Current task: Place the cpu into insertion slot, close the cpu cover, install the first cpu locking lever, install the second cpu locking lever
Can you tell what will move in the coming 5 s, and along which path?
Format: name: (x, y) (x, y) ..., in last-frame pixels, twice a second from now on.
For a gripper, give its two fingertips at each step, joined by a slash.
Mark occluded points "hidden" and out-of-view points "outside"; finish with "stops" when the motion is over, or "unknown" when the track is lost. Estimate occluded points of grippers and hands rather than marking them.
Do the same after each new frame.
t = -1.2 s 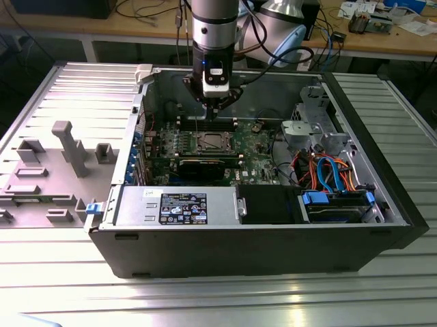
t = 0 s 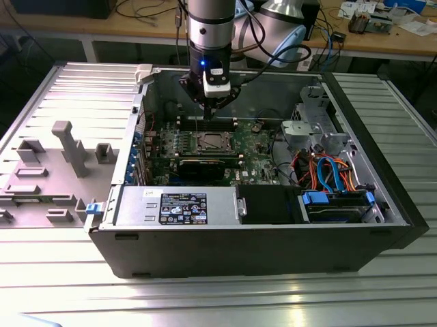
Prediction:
gripper: (209, 118)/(209, 118) (208, 118)/(208, 118) (207, 118)/(207, 118) (206, 118)/(205, 118) (206, 118)/(205, 118) (206, 118)/(205, 118) (205, 118)/(205, 118) (204, 118)/(204, 118) (203, 118)/(203, 118) (198, 118)/(198, 118) (195, 118)/(195, 118)

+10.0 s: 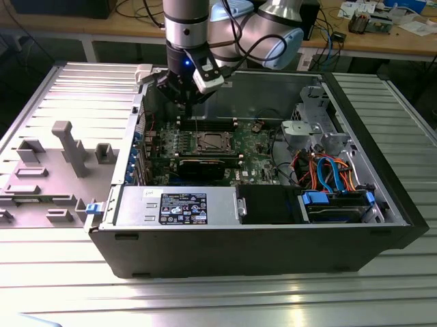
metal CPU locking lever: (196, 120) (197, 120) (199, 121) (205, 123) (210, 125) stops
gripper: (189, 116)/(189, 116) (193, 114)/(192, 114) (199, 114)/(199, 114) (202, 115)/(202, 115) (203, 115)/(202, 115) (203, 115)/(203, 115) (203, 115)/(203, 115) (203, 115)/(203, 115) (203, 114)/(203, 114) (205, 115)/(205, 115) (208, 116)/(208, 116)

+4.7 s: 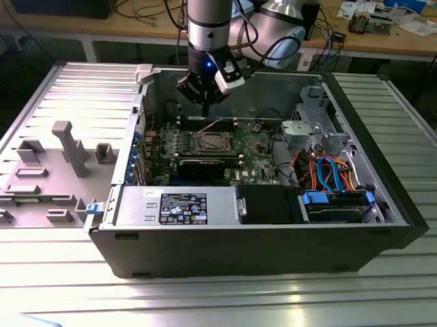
gripper: (206, 115)/(206, 115) (209, 117)/(208, 117) (209, 117)/(209, 117) (209, 117)/(209, 117) (209, 117)/(209, 117) (212, 118)/(212, 118) (212, 120)/(212, 120) (212, 121)/(212, 121) (213, 122)/(213, 122) (215, 123)/(215, 123) (217, 124)/(217, 124)

